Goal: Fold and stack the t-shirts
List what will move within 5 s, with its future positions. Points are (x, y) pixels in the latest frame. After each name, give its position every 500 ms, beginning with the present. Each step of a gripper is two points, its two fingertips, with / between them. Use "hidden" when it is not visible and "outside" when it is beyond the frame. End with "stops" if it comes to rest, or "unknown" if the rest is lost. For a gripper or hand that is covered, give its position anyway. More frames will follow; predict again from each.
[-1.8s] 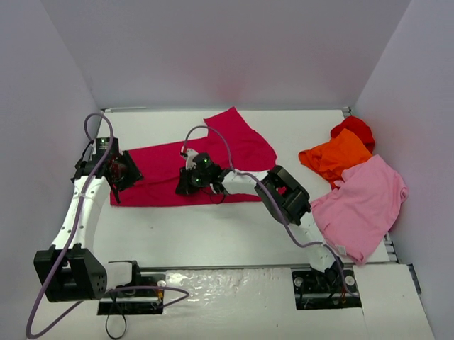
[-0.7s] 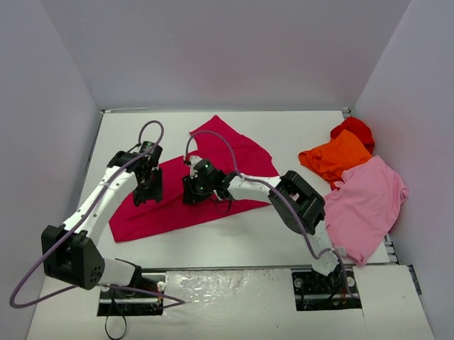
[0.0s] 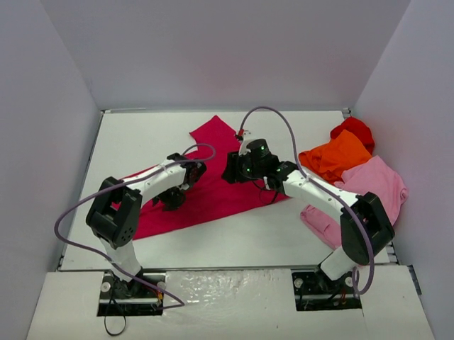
crimson t-shirt: (201, 186) (199, 187) (200, 186) (200, 185) (199, 183) (199, 182) (200, 182) (201, 182) (204, 179) (211, 181) (213, 188)
left gripper: (175, 209)/(163, 210) (179, 210)/(167, 211) (179, 203)/(168, 204) (175, 199)/(165, 199) (169, 183)/(159, 183) (167, 181)/(158, 181) (137, 194)/(129, 198) (122, 205)/(116, 212) (134, 211)/(127, 217) stops
right gripper: (222, 177)/(228, 183) (231, 179)/(238, 184) (233, 180)/(239, 185) (233, 180)/(239, 185) (234, 185)/(241, 190) (235, 186)/(242, 191) (189, 202)/(194, 205) (152, 211)/(156, 214) (152, 208)/(156, 210) (176, 213)/(180, 214) (180, 222)/(185, 224)

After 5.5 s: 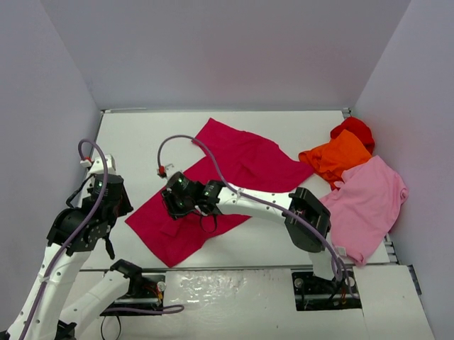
crimson t-shirt: (215, 191) (215, 192) (215, 192) (215, 192) (213, 192) (209, 191) (208, 191) (207, 192) (204, 193) stops
left gripper: (133, 208)/(126, 214) (131, 210)/(125, 215) (131, 209)/(125, 215) (131, 209)/(125, 215) (131, 210)/(125, 215) (132, 210)/(126, 215) (132, 210)/(126, 215) (129, 211)/(122, 216) (124, 213)/(118, 218) (124, 213)/(118, 219) (132, 211)/(125, 216)
right gripper: (172, 217)/(177, 219) (175, 243)/(180, 244) (174, 243)/(179, 244) (170, 241)/(175, 242) (162, 235)/(167, 236) (151, 226)/(156, 227) (152, 240)/(157, 242) (152, 247)/(157, 249) (142, 245)/(147, 247) (134, 237)/(139, 239) (143, 222)/(147, 224)

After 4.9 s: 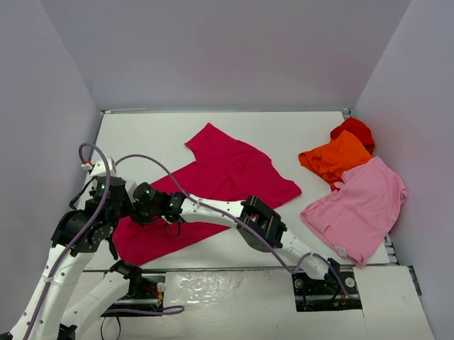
left gripper: (133, 210)/(126, 216) (126, 212)/(120, 218) (131, 207)/(126, 213) (136, 205)/(131, 210) (137, 205)/(131, 210) (137, 205)/(131, 210) (139, 203)/(133, 208) (142, 201)/(136, 206) (141, 202)/(135, 207) (140, 203)/(135, 208) (174, 194)/(168, 197)
right gripper: (139, 224)/(144, 225) (165, 214)/(170, 216) (180, 218)/(184, 220) (182, 227)/(186, 227) (174, 221)/(178, 222) (182, 189)/(186, 190) (188, 202)/(193, 203) (169, 222)/(173, 223) (160, 212)/(164, 213) (165, 201)/(169, 203) (218, 192)/(223, 193)

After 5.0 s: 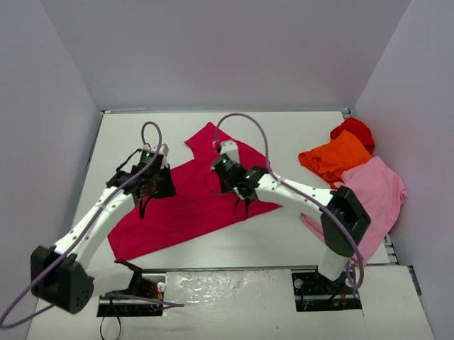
crimson t-shirt: (198, 193) (200, 190) (199, 182) (197, 170) (197, 170) (198, 170) (202, 170) (199, 170) (203, 175) (208, 180) (214, 185)
left gripper: (176, 193)/(170, 196) (184, 200)/(178, 202) (182, 200)/(177, 202) (174, 195)/(170, 200) (172, 198)/(167, 203) (190, 214)/(186, 216) (199, 207)/(195, 209) (173, 187)/(169, 190) (169, 188)/(165, 192) (167, 192)/(163, 195) (164, 195)/(161, 198)
right gripper: (222, 191)/(226, 193) (240, 181)/(244, 182) (244, 164)/(249, 165) (240, 142)/(245, 143) (242, 140)/(247, 141) (261, 141)/(265, 142) (267, 153)/(271, 154) (265, 148)/(269, 148) (264, 160)/(268, 161) (263, 176)/(268, 177) (263, 191)/(267, 192)

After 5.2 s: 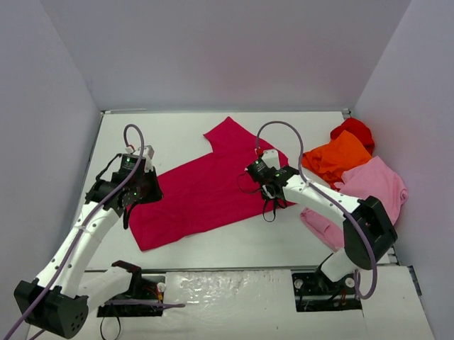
crimson t-shirt: (216, 187) (216, 187) (215, 186) (211, 184) (207, 181) (207, 181) (207, 181) (207, 181) (198, 179) (188, 177) (191, 177)
left gripper: (163, 196)/(160, 200) (155, 200)/(152, 204) (140, 206)/(136, 211) (134, 211)/(131, 216) (137, 215)/(133, 219) (154, 203)/(150, 207) (170, 173)/(166, 176) (165, 163)/(162, 167) (149, 166)/(146, 171) (135, 166)/(133, 171) (136, 164)/(133, 169)
right gripper: (262, 197)/(267, 198) (197, 182)/(202, 183) (164, 194)/(169, 196) (149, 189)/(154, 191) (151, 169)/(155, 172) (194, 129)/(199, 133) (256, 125)/(261, 129) (264, 139)/(269, 141) (260, 147)/(265, 149) (244, 158)/(248, 160) (230, 166)/(234, 167)

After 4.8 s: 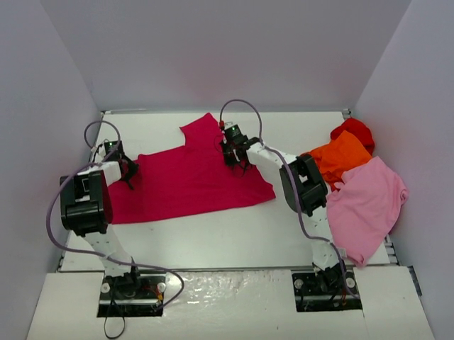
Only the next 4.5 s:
crimson t-shirt: (188, 177) (196, 177) (211, 190) (212, 193) stops
left gripper: (138, 166)/(135, 171) (133, 160)/(130, 165) (135, 166)/(133, 171) (132, 164)/(129, 168) (124, 152)/(121, 157) (117, 153)/(114, 158) (119, 157)/(117, 164) (123, 156)/(121, 161) (127, 153)/(125, 156) (131, 148)/(124, 157)
right gripper: (226, 164)/(231, 165) (235, 169)/(239, 170) (248, 191)/(252, 192) (253, 174)/(260, 176) (266, 132)/(278, 136) (262, 126)/(276, 133) (249, 135)/(259, 139) (250, 137)/(257, 140) (254, 138)/(257, 141) (254, 138)/(258, 141)

